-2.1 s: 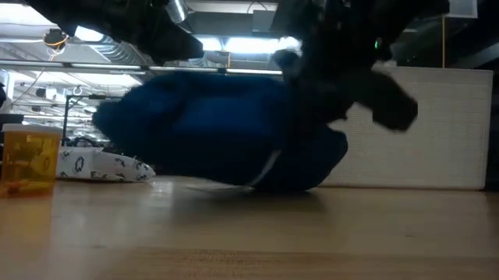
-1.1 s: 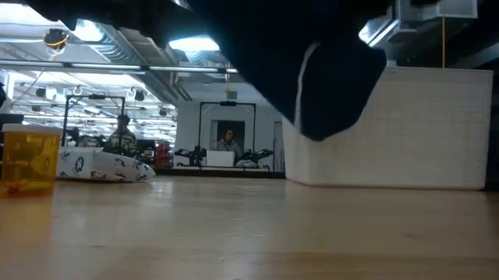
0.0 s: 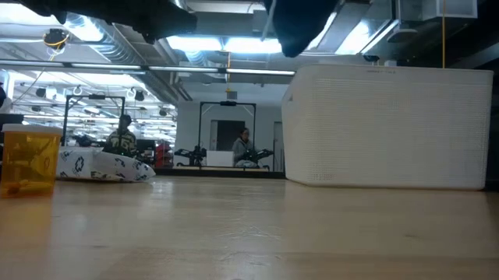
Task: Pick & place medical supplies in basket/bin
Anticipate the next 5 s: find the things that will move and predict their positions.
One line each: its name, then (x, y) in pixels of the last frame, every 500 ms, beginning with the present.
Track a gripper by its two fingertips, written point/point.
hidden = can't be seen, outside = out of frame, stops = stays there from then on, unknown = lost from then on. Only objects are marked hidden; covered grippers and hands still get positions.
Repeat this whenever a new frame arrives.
blue fabric pouch with white cord: (306, 4) (323, 24) (341, 43) hidden hidden hidden hidden hidden hidden hidden hidden
robot's right gripper: outside (331, 16)/(331, 16) (348, 41)/(349, 40) (357, 65)/(357, 63) (367, 86)/(367, 84) (368, 100)/(367, 99) (369, 113)/(369, 112) (371, 133)/(370, 132) (373, 135)/(371, 132) (374, 136)/(370, 130) (369, 116)/(365, 110)

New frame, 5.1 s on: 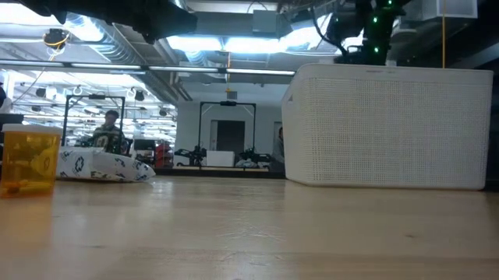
robot's left gripper: (196, 27)/(197, 22) (196, 27)/(197, 22) (196, 27)/(197, 21) (196, 28)/(197, 21) (196, 29)/(197, 23) (192, 33)/(192, 28) (165, 46)/(165, 45) (125, 43)/(125, 43) (119, 64)/(114, 61) (108, 91)/(98, 84) (55, 89)/(28, 76)
robot's right gripper: (368, 112)/(364, 106) (341, 68)/(342, 66) (343, 35)/(343, 35) (324, 25)/(324, 26) (318, 57)/(318, 57) (321, 60)/(321, 60) (321, 61)/(321, 61) (321, 62)/(321, 62) (322, 64)/(322, 64) (322, 64)/(322, 64) (320, 60)/(320, 60)

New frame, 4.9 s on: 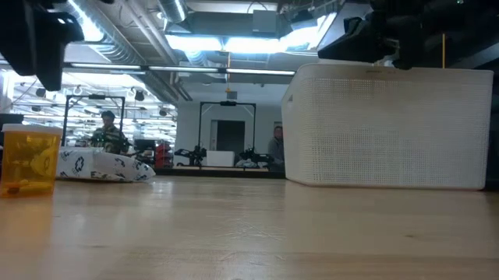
orange pill bottle with white cap: (30, 160) (30, 160) (30, 160) (31, 160) (28, 163) (14, 171) (15, 171) (16, 171) (35, 171) (56, 170) (67, 171)
robot's left gripper: (56, 91)/(30, 77) (39, 97)/(17, 91) (18, 121)/outside (48, 116)/(34, 115) (51, 139)/(38, 141) (35, 143)/(12, 147) (37, 122)/(16, 128) (19, 128)/outside (22, 158)/outside (57, 152)/(29, 164) (69, 151)/(41, 164)

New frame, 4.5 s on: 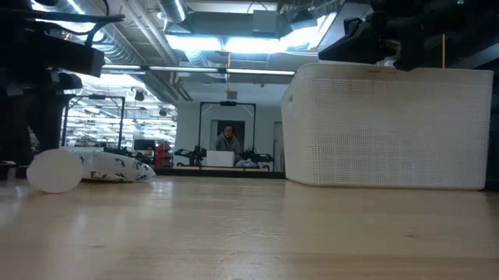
orange pill bottle with white cap: (55, 170) (66, 171) (77, 172) (85, 172) (97, 164) (133, 126) (186, 33) (212, 20) (220, 24) (224, 20) (228, 17)
robot's left gripper: (55, 152)/(28, 164) (67, 150)/(39, 163) (75, 178)/(43, 194) (79, 177)/(53, 191) (85, 178)/(64, 190) (125, 140)/(109, 147) (183, 54)/(176, 54) (217, 44)/(207, 41) (224, 45)/(219, 41) (233, 24)/(233, 16) (235, 38)/(236, 28)
robot's right gripper: (321, 62)/(321, 62) (321, 62)/(321, 62) (321, 62)/(321, 62) (322, 63)/(321, 63) (321, 63)/(321, 63) (321, 63)/(321, 63) (321, 63)/(321, 63) (322, 64)/(322, 64) (322, 63)/(322, 63) (317, 48)/(317, 48) (316, 47)/(316, 47)

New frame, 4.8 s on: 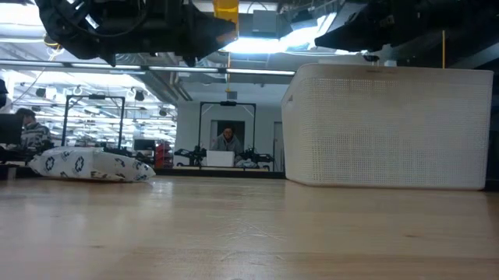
orange pill bottle with white cap: (226, 17) (231, 16) (236, 16) (241, 15) (253, 12) (262, 7) stops
robot's left gripper: (235, 37)/(236, 27) (243, 46)/(244, 37) (248, 35)/(249, 26) (248, 35)/(249, 26) (258, 32)/(260, 24) (280, 33)/(283, 26) (279, 26)/(283, 21) (277, 32)/(281, 29) stops
robot's right gripper: (316, 47)/(316, 47) (315, 41)/(315, 41) (314, 28)/(314, 29) (318, 15)/(311, 21) (295, 7)/(289, 20) (270, 4)/(266, 18) (268, 8)/(265, 20) (268, 11)/(265, 19) (263, 20)/(261, 29) (258, 16)/(255, 24) (256, 20)/(253, 27)

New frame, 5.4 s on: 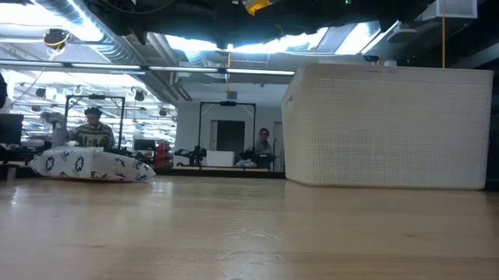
orange pill bottle with white cap: (261, 8) (261, 9) (263, 9) (271, 8) (292, 13) (319, 21) (343, 29) (353, 38) (362, 47) hidden hidden
robot's left gripper: (276, 36)/(280, 33) (276, 28)/(281, 24) (261, 28)/(263, 23) (247, 35)/(249, 31) (239, 32)/(240, 27) stops
robot's right gripper: (255, 21)/(253, 26) (255, 16)/(253, 22) (256, 13)/(254, 19) (261, 7)/(262, 14) (292, 8)/(291, 15) outside/(327, 6) (333, 28)/(340, 31) (338, 44)/(347, 46) (355, 50)/(363, 51) (359, 71)/(365, 73) (363, 104)/(370, 105)

